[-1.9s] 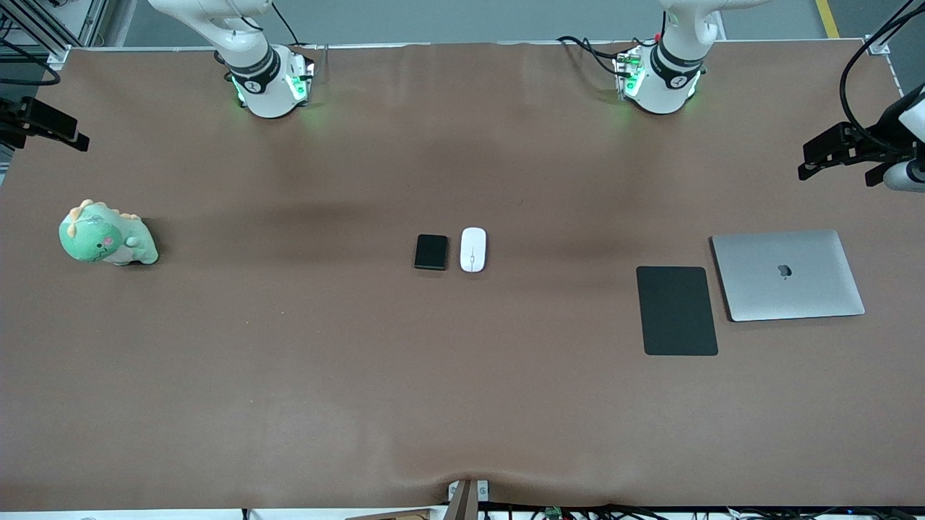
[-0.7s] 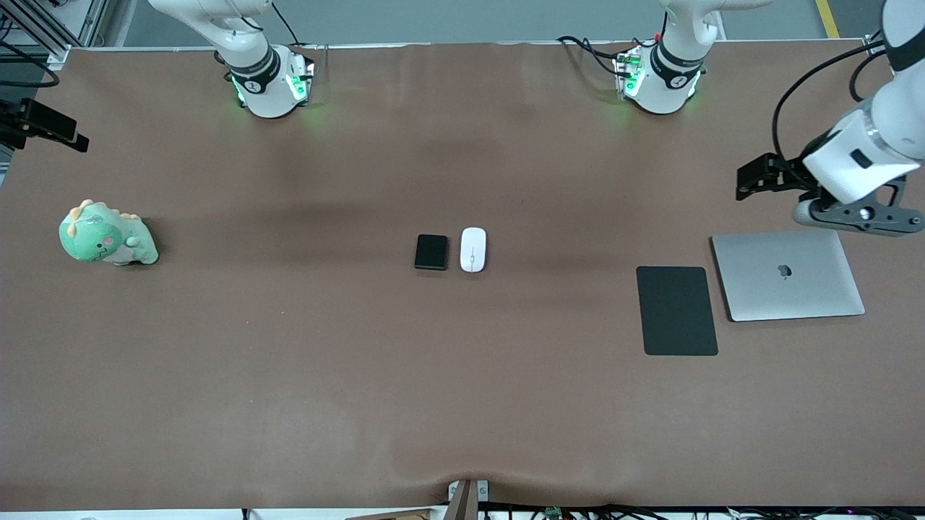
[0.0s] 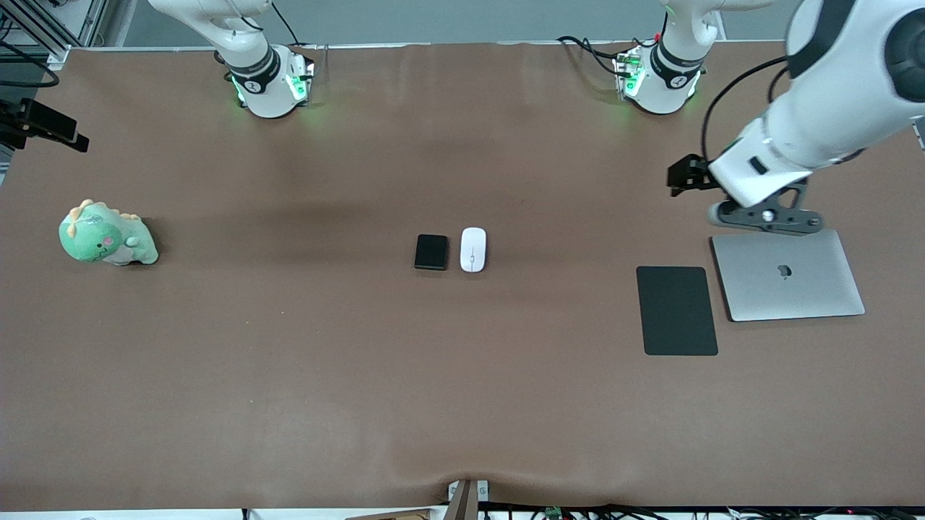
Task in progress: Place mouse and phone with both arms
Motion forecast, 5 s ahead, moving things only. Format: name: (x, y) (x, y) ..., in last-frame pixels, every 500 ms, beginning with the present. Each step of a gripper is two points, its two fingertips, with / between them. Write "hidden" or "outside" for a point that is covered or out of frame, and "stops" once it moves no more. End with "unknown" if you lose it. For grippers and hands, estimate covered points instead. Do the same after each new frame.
robot's left gripper: (676, 192)/(732, 199) (610, 196)/(663, 200) (554, 214)/(603, 212) (505, 218)/(551, 215) (469, 218)/(512, 218) (459, 227)/(499, 229) (453, 239)/(491, 240) stops
robot's right gripper: (27, 143)/(85, 146) (28, 143)/(86, 146) (28, 144)/(85, 147) (34, 151)/(90, 154) (42, 160)/(97, 163) (49, 168)/(103, 171) (55, 173)/(108, 176) (76, 188)/(128, 190) (111, 204)/(160, 204) (145, 227)/(194, 226) (200, 236)/(247, 236)

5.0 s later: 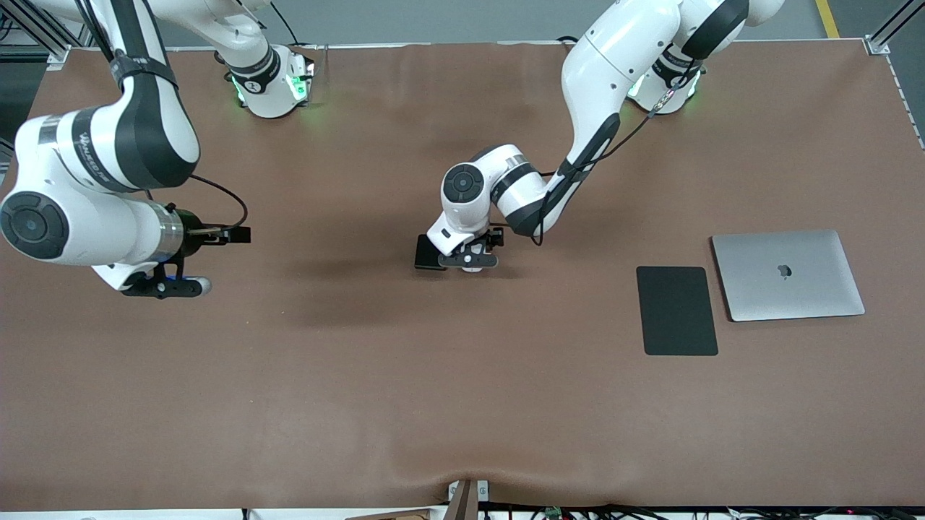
white computer mouse: (473, 248) (473, 252) (473, 260) hidden hidden hidden hidden hidden hidden (678, 314) (677, 314)
small black phone: (431, 251) (431, 251) (431, 251) (431, 251) (431, 251) (431, 251) (431, 251) (431, 251) (431, 251) (426, 252) (396, 260)
robot's left gripper: (454, 245)/(489, 246) (459, 249)/(482, 250) (459, 258)/(483, 258) (471, 263)/(496, 262) (501, 277)/(527, 274) (566, 286)/(594, 283) (625, 290)/(655, 290) (688, 290)/(717, 293) (673, 305)/(700, 308) (663, 312)/(688, 315) (666, 313)/(691, 316)
robot's right gripper: (199, 235)/(246, 235) (224, 241)/(268, 242) (267, 244)/(309, 247) (303, 246)/(344, 251) (342, 255)/(381, 259) (383, 258)/(420, 262) (396, 253)/(432, 258) (409, 254)/(444, 258) (411, 252)/(447, 257) (415, 249)/(449, 254) (407, 249)/(436, 255)

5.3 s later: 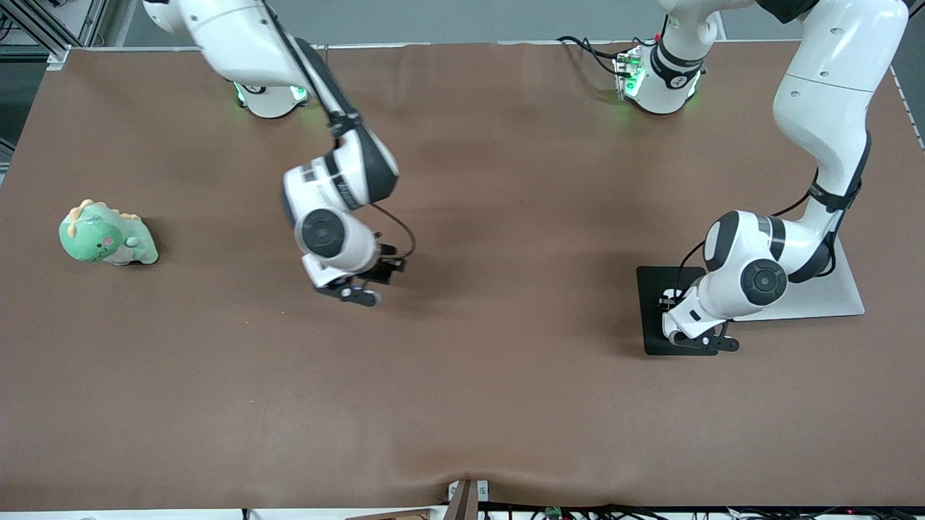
small black phone: (377, 264) (329, 258) (281, 251) (250, 246) (236, 242) (223, 238) stops
robot's left gripper: (661, 311)/(686, 313) (664, 314)/(693, 317) (667, 318)/(707, 322) (690, 311)/(736, 316) (726, 293)/(778, 295) (763, 232)/(822, 231) (800, 185)/(863, 190) (802, 182)/(868, 187) (791, 185)/(854, 189) stops
robot's right gripper: (365, 257)/(396, 265) (307, 252)/(338, 259) (266, 246)/(297, 250) (233, 242)/(264, 245) (213, 241)/(242, 241) (207, 236)/(235, 236) (211, 236)/(238, 236) (203, 236)/(237, 236) (165, 236)/(203, 235) (114, 231)/(158, 228) (59, 221)/(111, 218)

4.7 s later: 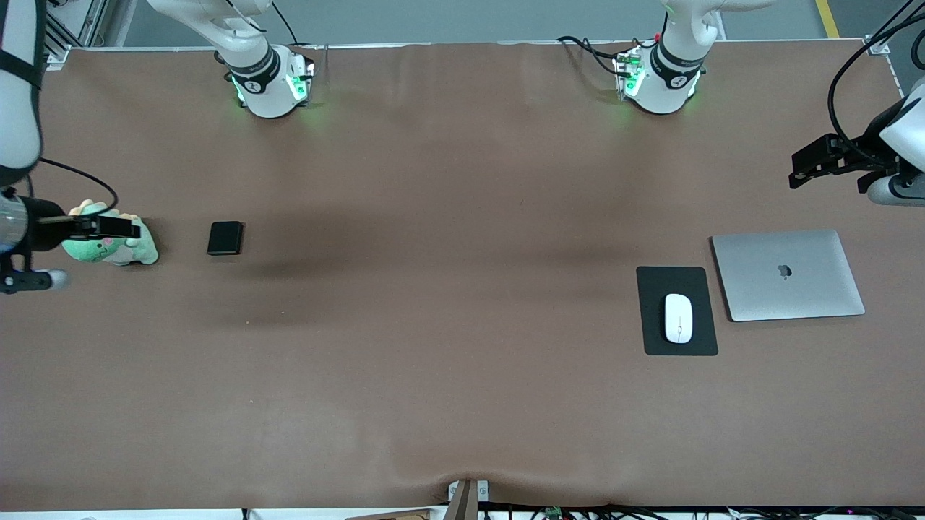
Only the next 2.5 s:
robot's right gripper: (89, 234)/(136, 231) (41, 216)/(95, 212) (15, 179)/(75, 172) (16, 161)/(75, 154) (33, 153)/(90, 146) (35, 153)/(92, 145)

